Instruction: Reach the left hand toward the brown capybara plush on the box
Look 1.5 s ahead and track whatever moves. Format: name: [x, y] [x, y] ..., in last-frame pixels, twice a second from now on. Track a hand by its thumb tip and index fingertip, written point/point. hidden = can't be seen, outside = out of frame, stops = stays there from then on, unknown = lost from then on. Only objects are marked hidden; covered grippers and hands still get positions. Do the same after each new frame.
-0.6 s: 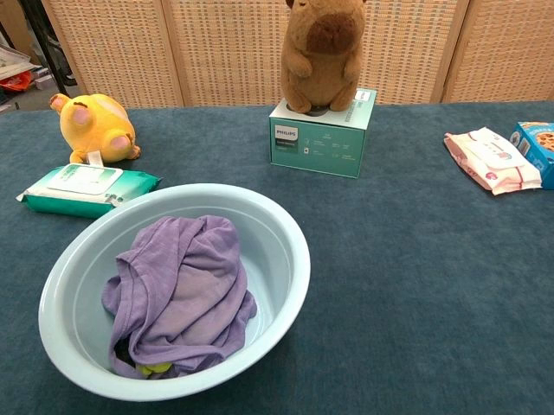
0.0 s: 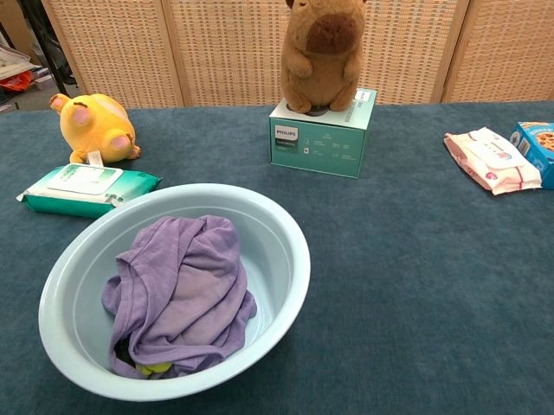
left robot hand: outside outside [242, 16]/[220, 78] [272, 22]/[254, 80]

